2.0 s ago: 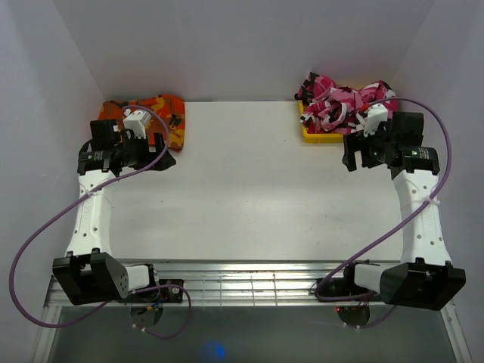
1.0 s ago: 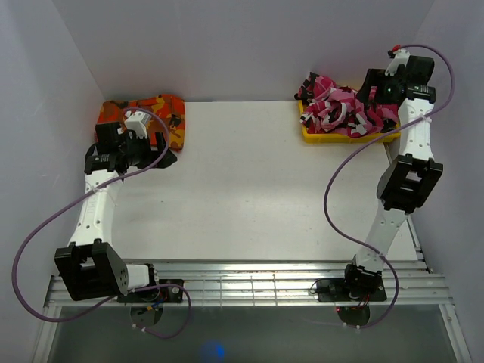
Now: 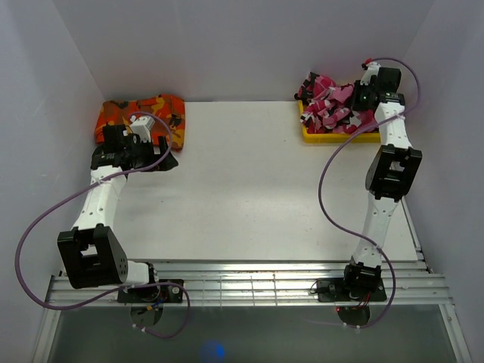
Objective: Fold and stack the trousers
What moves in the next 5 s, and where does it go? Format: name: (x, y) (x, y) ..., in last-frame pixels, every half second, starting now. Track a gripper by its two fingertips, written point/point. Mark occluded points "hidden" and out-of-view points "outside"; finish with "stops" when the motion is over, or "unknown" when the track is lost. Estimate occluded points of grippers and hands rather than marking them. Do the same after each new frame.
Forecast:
pink camouflage trousers: (345, 107) (352, 89) (329, 132) (301, 182) (280, 176) (278, 168) (282, 171) (282, 171) (282, 171) (284, 168) (285, 166)
robot's left gripper: (158, 163)/(177, 163) (155, 156)/(175, 155) (151, 153)/(172, 154) (154, 156)/(175, 157) (168, 152)/(185, 159) (242, 196)/(246, 217) (289, 190)/(295, 209) (271, 184)/(281, 200) (270, 185)/(280, 202) (260, 181)/(272, 195) (244, 204)/(250, 211)
robot's right gripper: (346, 104)/(347, 104) (388, 4)/(389, 4) outside (289, 106)/(290, 106) (229, 112)/(229, 112) (285, 99)/(285, 99) (337, 91)/(352, 90) (341, 111)/(353, 112) (334, 115)/(338, 115) (331, 92)/(331, 92) (347, 78)/(347, 78)

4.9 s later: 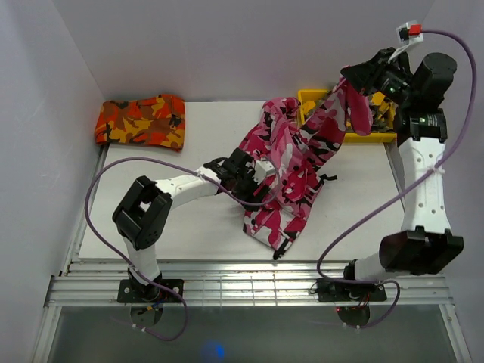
pink camouflage trousers: (292, 162) (259, 183) (254, 190) (254, 191) (261, 191) (272, 195) (253, 204) (239, 203) (235, 202) (236, 203) (229, 202)
robot's left gripper: (248, 197)/(258, 209) (207, 196)/(207, 196) (224, 183)/(229, 196) (251, 230)/(252, 242) (254, 236)/(254, 236) (238, 163)/(238, 163) (154, 166)/(154, 166) (121, 166)/(136, 166) (170, 190)/(181, 199) (166, 207)/(175, 211) (145, 165)/(145, 165)
robot's right gripper: (343, 68)/(343, 68) (341, 137)/(341, 137) (339, 179)/(339, 179) (348, 186)/(348, 186) (351, 189)/(351, 189) (385, 192)/(385, 192) (375, 192)/(375, 192) (363, 200)/(363, 200) (360, 197)/(360, 197) (357, 197)/(357, 197) (348, 198)/(348, 198)

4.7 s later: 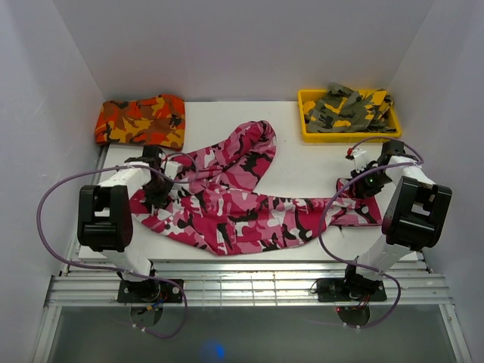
pink camouflage trousers: (234, 202) (225, 202) (217, 202) (215, 202) (215, 201) (208, 201) stops
robot's left gripper: (161, 207)/(161, 207) (118, 168)/(118, 168) (107, 213)/(127, 212) (120, 192)/(137, 193) (121, 192)/(138, 192) stops
robot's right gripper: (357, 198)/(357, 198) (342, 198)/(342, 198) (337, 192)/(347, 184) (360, 208)/(369, 206) (360, 202)/(360, 202) (290, 217)/(294, 210) (310, 194)/(319, 187) (314, 209)/(319, 206) (318, 205)/(324, 199) (307, 227)/(313, 221) (305, 223)/(305, 223)

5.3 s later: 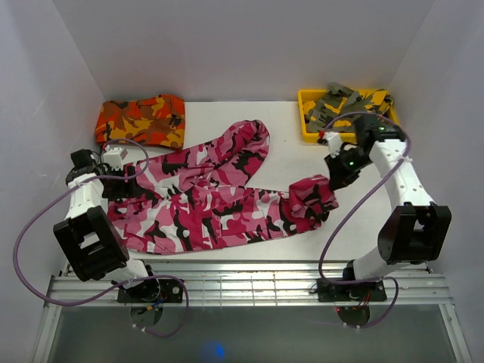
pink camouflage trousers: (209, 200) (215, 201) (220, 202) (219, 203) (222, 202) (234, 201) (233, 202) (228, 207) (224, 209) stops
robot's left gripper: (124, 194)/(140, 193) (121, 194)/(138, 194) (123, 197)/(139, 196) (123, 195)/(140, 194) (120, 192)/(137, 191) (119, 195)/(136, 195) (132, 212)/(144, 211) (108, 218)/(120, 213) (98, 196)/(114, 196) (125, 195)/(139, 195) (125, 200)/(140, 199)
robot's right gripper: (330, 190)/(330, 190) (388, 181)/(405, 171) (389, 214)/(401, 212) (368, 205)/(382, 209) (383, 202)/(383, 202) (414, 202)/(439, 190) (375, 210)/(386, 205) (358, 232)/(366, 227) (334, 189)/(346, 182) (266, 153)/(273, 151) (230, 174)/(237, 175)

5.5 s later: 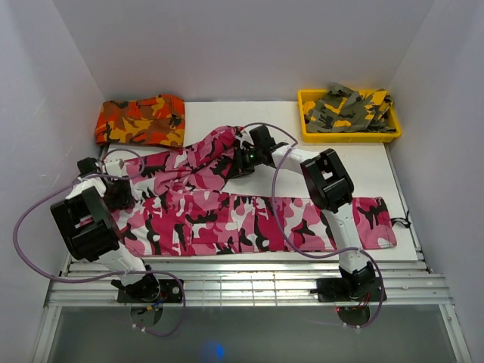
pink camouflage trousers: (222, 209) (225, 205) (229, 205) (228, 207) (226, 207) (226, 207) (226, 207) (226, 207) (226, 207) (226, 205) (222, 200)
robot's left gripper: (121, 207)/(133, 205) (110, 203)/(121, 200) (109, 203)/(119, 200) (108, 205)/(119, 203) (112, 177)/(130, 178) (150, 170)/(164, 174) (181, 154)/(190, 164) (195, 166)/(196, 167) (196, 167)/(196, 167) (191, 162)/(191, 162) (186, 142)/(186, 142)
robot's right gripper: (228, 177)/(228, 177) (264, 149)/(264, 149) (315, 132)/(315, 132) (351, 129)/(351, 129) (345, 162)/(350, 157) (341, 178)/(349, 173) (344, 182)/(351, 177) (346, 181)/(352, 176) (350, 184)/(356, 177) (366, 177)/(366, 177) (367, 178)/(367, 178)

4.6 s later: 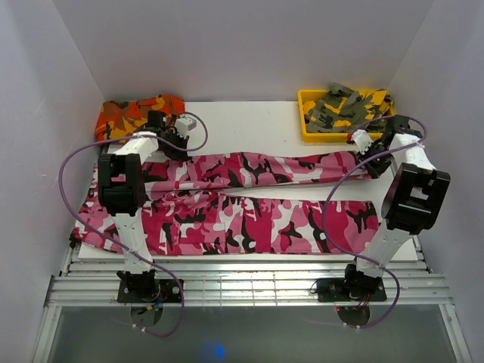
robot's left gripper: (187, 159)/(187, 159) (186, 137)/(186, 137) (166, 137)/(181, 143) (196, 183)/(206, 190) (193, 196)/(201, 205) (197, 175)/(206, 184) (200, 169)/(210, 176) (185, 191)/(193, 195) (181, 159)/(192, 165) (173, 159)/(183, 164) (137, 153)/(150, 155)
robot's right gripper: (371, 174)/(371, 174) (362, 180)/(363, 179) (361, 169)/(373, 159) (337, 169)/(343, 166) (358, 188)/(363, 185) (357, 140)/(366, 135) (338, 163)/(346, 158) (356, 165)/(361, 162) (359, 146)/(370, 134) (353, 161)/(359, 152) (357, 157)/(357, 157)

